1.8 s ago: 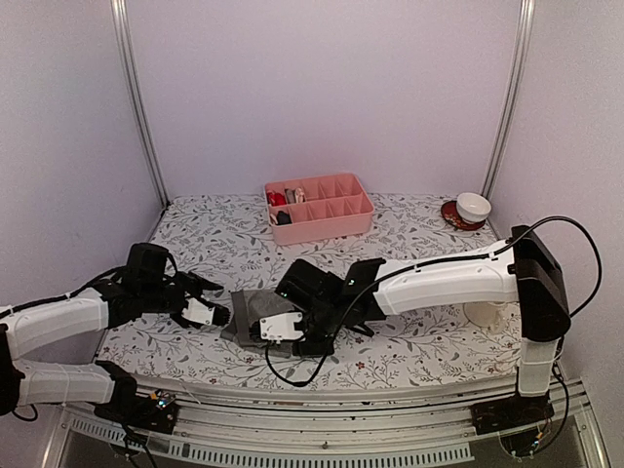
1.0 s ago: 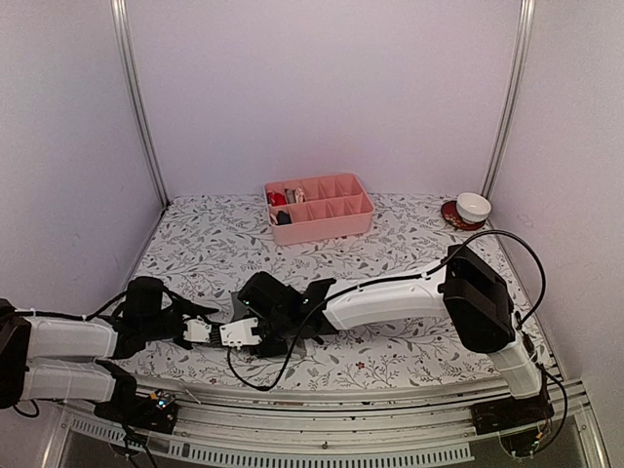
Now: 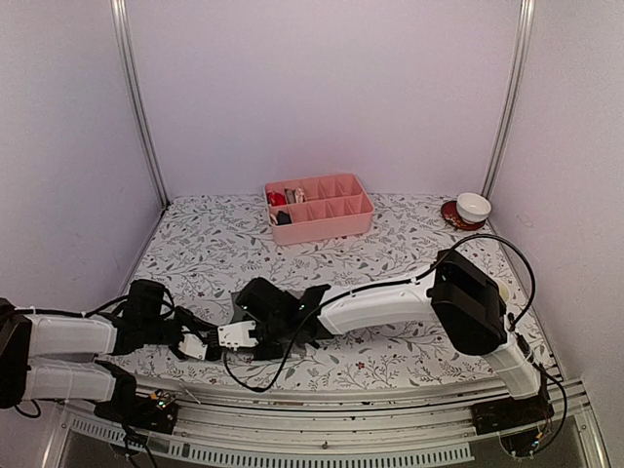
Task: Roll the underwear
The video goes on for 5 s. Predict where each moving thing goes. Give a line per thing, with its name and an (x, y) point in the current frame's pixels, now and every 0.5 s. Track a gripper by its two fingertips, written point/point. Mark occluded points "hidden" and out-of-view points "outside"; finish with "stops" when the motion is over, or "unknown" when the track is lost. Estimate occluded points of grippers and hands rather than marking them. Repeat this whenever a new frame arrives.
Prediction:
robot's left gripper: (218, 328)/(215, 340) (225, 331)/(221, 343) (234, 325)/(231, 335) (232, 319)/(228, 334) (234, 331)/(233, 331) (234, 327)/(230, 338) (219, 317)/(214, 336) (215, 293)/(213, 313) (218, 272)/(219, 292) (215, 241)/(220, 263) (249, 289)/(249, 289)
robot's right gripper: (246, 342)/(246, 341) (255, 325)/(255, 325) (250, 311)/(250, 311) (243, 302)/(243, 301) (242, 304)/(242, 303) (240, 314)/(240, 313) (241, 330)/(241, 329) (238, 328)/(238, 327) (232, 328)/(232, 325) (243, 340)/(245, 320) (293, 278)/(296, 274)

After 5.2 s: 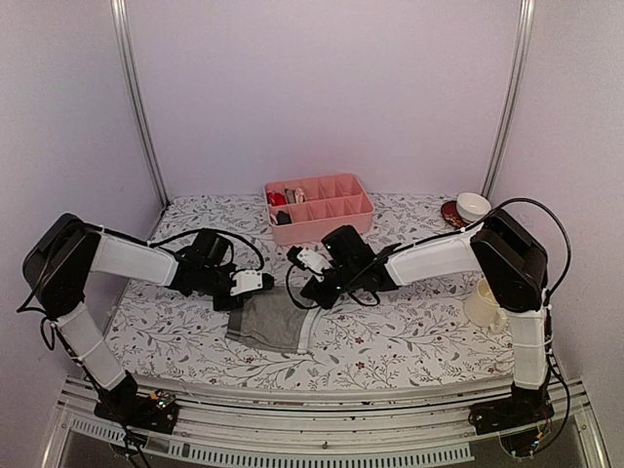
robot's left gripper: (249, 296)/(249, 296) (247, 294)/(247, 294) (238, 263)/(244, 299) (222, 302)/(214, 342) (232, 320)/(221, 348) (239, 319)/(230, 340) (238, 324)/(233, 336) (238, 333)/(237, 334) (240, 332)/(239, 334) (239, 332)/(239, 333) (235, 331)/(234, 332)
robot's right gripper: (302, 293)/(304, 291) (315, 299)/(317, 297) (315, 288)/(327, 273) (319, 335)/(329, 305) (322, 319)/(334, 287) (321, 317)/(333, 285) (318, 322)/(329, 288) (312, 358)/(315, 317) (292, 368)/(290, 330) (273, 358)/(273, 322) (275, 350)/(276, 324)

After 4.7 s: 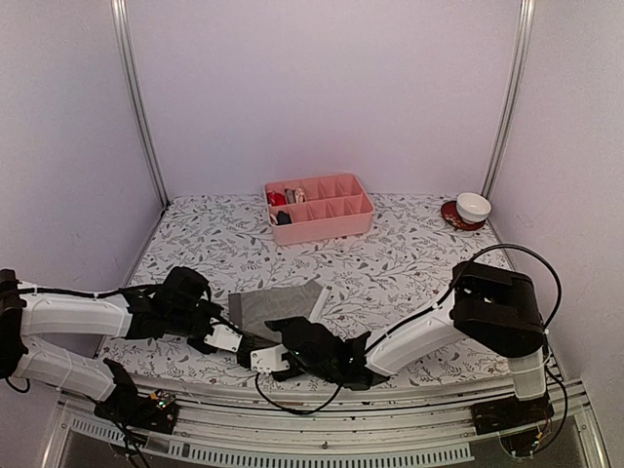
gray underwear: (277, 314) (276, 315) (276, 315) (276, 316) (275, 319) (274, 329) (274, 334) (275, 325) (276, 319) (278, 316) (280, 314)
robot's left gripper: (237, 332)/(236, 333) (238, 328)/(238, 329) (239, 331)/(239, 332) (239, 331)/(239, 332) (239, 331)/(239, 332) (234, 340)/(233, 341) (227, 352)/(226, 353) (228, 339)/(228, 340) (232, 323)/(231, 326) (236, 313)/(235, 322) (239, 303)/(238, 318)
robot's right gripper: (269, 355)/(269, 321) (285, 347)/(286, 320) (296, 340)/(298, 312) (306, 341)/(308, 310) (314, 335)/(314, 326) (307, 349)/(307, 348) (304, 358)/(304, 357) (306, 345)/(306, 342) (311, 336)/(311, 333) (314, 329)/(316, 325) (315, 318)/(318, 310)

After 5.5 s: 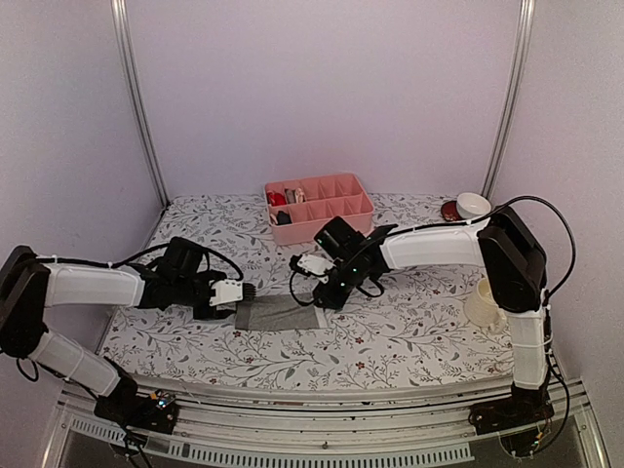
gray underwear: (280, 312) (280, 312) (280, 312) (281, 310) (282, 308) (286, 308) (288, 308) (287, 309) (280, 318) (270, 331) (270, 331)
robot's left gripper: (233, 288)/(234, 311) (240, 300)/(240, 301) (252, 319)/(252, 319) (251, 311)/(251, 311) (247, 305)/(246, 312) (243, 298)/(243, 317) (230, 266)/(239, 303) (220, 248)/(235, 284) (201, 239)/(222, 271) (188, 231)/(213, 259) (175, 225)/(203, 248)
robot's right gripper: (317, 304)/(323, 294) (314, 293)/(316, 288) (295, 315)/(296, 313) (306, 302)/(307, 301) (309, 300)/(310, 298) (314, 299)/(319, 292) (319, 294)/(336, 273) (335, 286)/(359, 261) (312, 333)/(331, 301) (285, 311)/(310, 277) (256, 308)/(273, 274)

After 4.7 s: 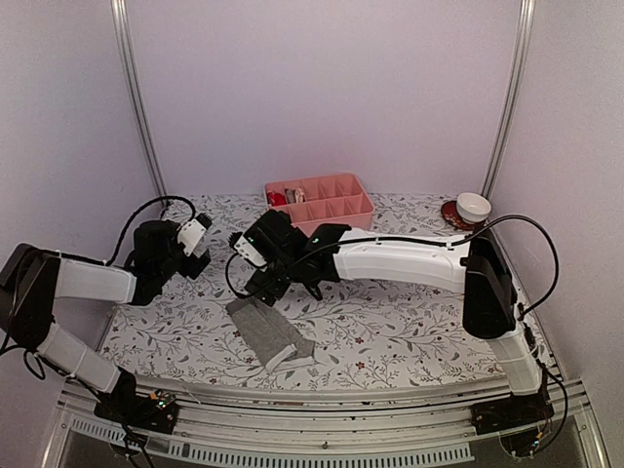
gray underwear: (270, 331) (270, 331) (270, 331) (271, 330) (275, 326) (288, 310) stops
robot's left gripper: (179, 226)/(206, 251) (176, 225)/(204, 248) (176, 225)/(204, 248) (176, 225)/(204, 248) (178, 225)/(206, 249) (186, 223)/(213, 249) (225, 261)/(239, 302) (274, 324)/(265, 366) (299, 324)/(291, 359) (299, 335)/(296, 351) (293, 344)/(293, 345)
robot's right gripper: (256, 289)/(279, 254) (258, 307)/(275, 273) (258, 293)/(278, 259) (246, 307)/(266, 273) (266, 300)/(289, 271) (291, 281)/(319, 258) (311, 288)/(337, 254) (325, 334)/(342, 294) (334, 314)/(357, 275) (333, 310)/(357, 271) (339, 351)/(347, 306)

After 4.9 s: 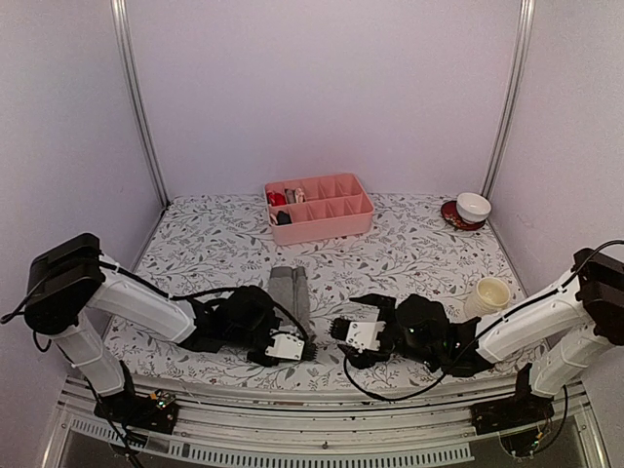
robot's left gripper: (294, 344)/(294, 344) (283, 349)/(283, 350) (286, 339)/(286, 340) (283, 341)/(283, 342) (283, 341)/(283, 342) (279, 311)/(266, 348) (245, 300)/(239, 346) (254, 337)/(246, 360) (275, 336)/(266, 356) (284, 323)/(276, 341) (282, 320)/(277, 332)
robot's right gripper: (338, 344)/(350, 300) (332, 364)/(334, 319) (310, 375)/(304, 336) (289, 360)/(285, 330) (285, 346)/(284, 334) (281, 347)/(281, 345) (276, 342)/(276, 340) (282, 335)/(283, 334) (289, 332)/(290, 332) stops

